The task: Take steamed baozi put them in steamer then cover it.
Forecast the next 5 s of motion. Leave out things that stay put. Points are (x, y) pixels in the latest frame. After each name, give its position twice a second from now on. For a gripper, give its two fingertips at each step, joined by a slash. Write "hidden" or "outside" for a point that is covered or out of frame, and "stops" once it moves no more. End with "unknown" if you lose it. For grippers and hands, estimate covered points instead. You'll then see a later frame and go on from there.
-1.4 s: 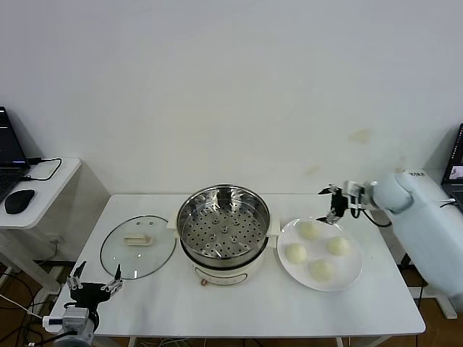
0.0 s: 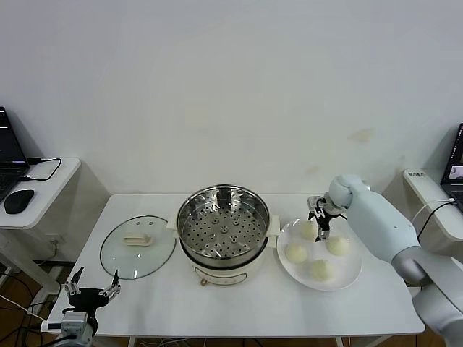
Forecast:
white baozi: (310, 230) (310, 230) (306, 218) (294, 192) (253, 172) (235, 186) (223, 197) (222, 205) stops
robot's left gripper: (83, 267)/(117, 269) (83, 270)/(116, 271) (85, 269)/(118, 271) (88, 266)/(121, 269) (84, 267)/(118, 270) (84, 269)/(118, 272) (86, 271)/(120, 274) (87, 273)/(121, 275) (89, 274)/(122, 276) (90, 274)/(123, 277) (94, 272)/(127, 276)
robot's right gripper: (310, 220)/(315, 241) (312, 223)/(315, 237) (313, 207)/(315, 222) (284, 177)/(288, 193) (241, 165)/(252, 180) (219, 183)/(237, 192) (214, 199)/(232, 205) (216, 203)/(233, 208) (215, 204)/(235, 210) (211, 195)/(235, 205) (235, 173)/(255, 193)

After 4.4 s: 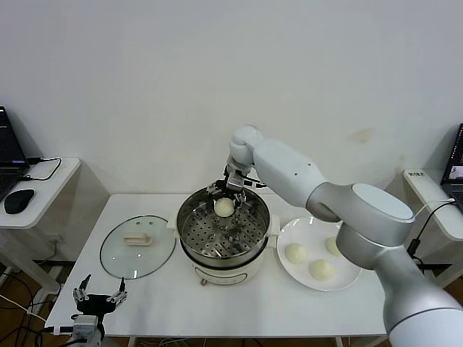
white baozi: (296, 253) (296, 253) (296, 253) (296, 253) (296, 253) (296, 253) (296, 253) (296, 253) (295, 252) (299, 244) (300, 216)
robot's right gripper: (211, 198)/(235, 207) (225, 177)/(246, 195) (290, 177)/(301, 203) (316, 208)/(320, 234) (309, 233)/(312, 257) (303, 240)/(305, 264) (300, 241)/(302, 264) (298, 243)/(300, 266) (298, 246)/(299, 264) (303, 237)/(305, 255) (305, 198)/(306, 217)

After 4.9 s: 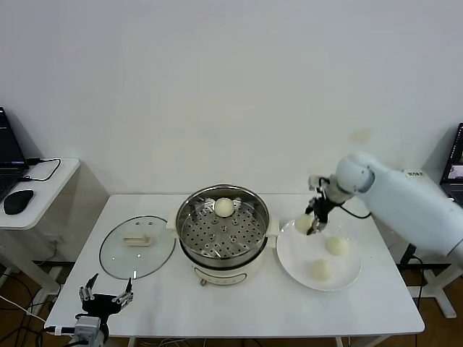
white baozi: (305, 223) (283, 187) (229, 190) (208, 213) (202, 226) stops
robot's left gripper: (98, 272)/(130, 276) (96, 267)/(129, 271) (94, 268)/(127, 271) (93, 266)/(127, 269) (94, 266)/(128, 269) (95, 267)/(129, 270) (96, 268)/(130, 270) (98, 270)/(131, 273) (97, 274)/(131, 277) (97, 279)/(130, 282) (98, 282)/(130, 284)
robot's right gripper: (307, 207)/(308, 225) (273, 176)/(275, 195) (226, 188)/(229, 207) (208, 209)/(211, 227) (203, 218)/(205, 236) (202, 215)/(205, 236) (216, 203)/(219, 227) (281, 194)/(288, 220) (325, 225)/(332, 252) (331, 249)/(338, 275) (322, 257)/(328, 282)

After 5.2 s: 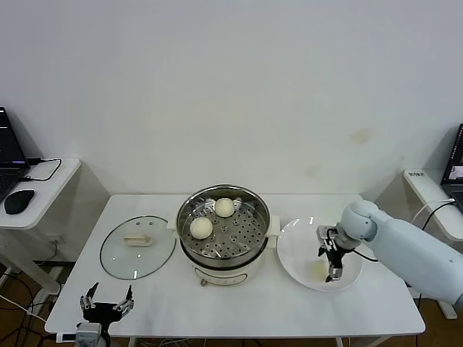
white baozi: (321, 270) (321, 270) (324, 263) (304, 216) (255, 192) (234, 207) (224, 228) (222, 239) (221, 242) stops
robot's left gripper: (98, 282)/(131, 285) (99, 282)/(131, 285) (99, 279)/(131, 281) (95, 271)/(128, 273) (88, 271)/(122, 272) (89, 271)/(123, 273) (89, 272)/(124, 274) (91, 273)/(124, 274) (93, 273)/(126, 275) (95, 273)/(128, 275) (101, 268)/(133, 272)
robot's right gripper: (320, 258)/(326, 283) (321, 262)/(325, 281) (324, 252)/(327, 269) (296, 203)/(301, 219) (245, 187)/(259, 203) (222, 205)/(241, 213) (215, 232)/(235, 235) (214, 244)/(234, 246) (211, 246)/(232, 249) (205, 233)/(233, 240) (243, 197)/(265, 218)

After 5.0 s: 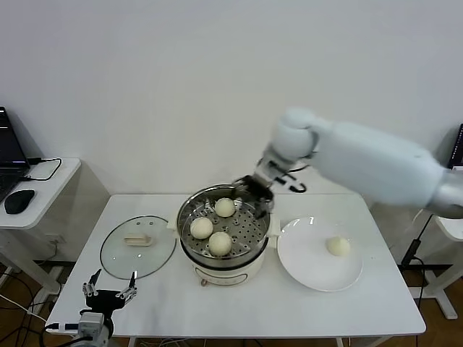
white baozi: (338, 246) (338, 246) (338, 246) (338, 246) (338, 246) (337, 244) (328, 235) (308, 215) (288, 194) (255, 196) (242, 207)
robot's left gripper: (101, 268)/(133, 272) (106, 271)/(138, 275) (106, 277)/(138, 281) (106, 281)/(138, 285) (106, 282)/(138, 286) (108, 282)/(139, 286) (108, 281)/(139, 285) (105, 276)/(136, 280) (98, 273)/(131, 277) (95, 268)/(129, 271) (96, 267)/(129, 270)
robot's right gripper: (243, 197)/(265, 218) (321, 198)/(331, 225) (349, 223)/(355, 248) (342, 233)/(346, 256) (337, 233)/(340, 255) (337, 235)/(339, 256) (339, 234)/(341, 251) (328, 210)/(330, 228) (285, 185)/(287, 204) (249, 186)/(253, 205) (241, 200)/(244, 217)

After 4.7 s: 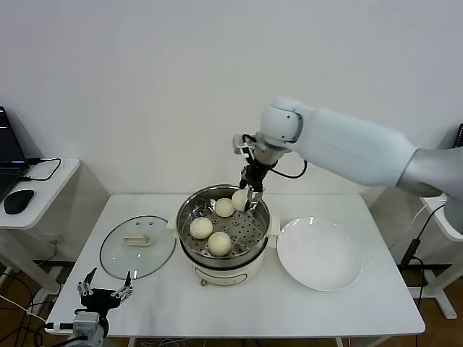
white baozi: (242, 200) (242, 212) (244, 222) stops
robot's left gripper: (96, 267)/(129, 270) (96, 267)/(129, 270) (100, 267)/(132, 271) (99, 267)/(131, 270) (99, 260)/(132, 262) (101, 248)/(133, 249) (100, 236)/(131, 242) (114, 230)/(133, 246) (126, 228)/(134, 245) (131, 227)/(135, 244) (130, 224)/(135, 241)
robot's right gripper: (243, 193)/(247, 211) (242, 205)/(246, 222) (244, 215)/(247, 232) (243, 208)/(246, 231) (249, 172)/(246, 197) (290, 139)/(271, 159) (336, 176)/(311, 184) (362, 217)/(335, 219) (368, 234)/(340, 235) (371, 240)/(343, 240) (376, 243)/(347, 242)

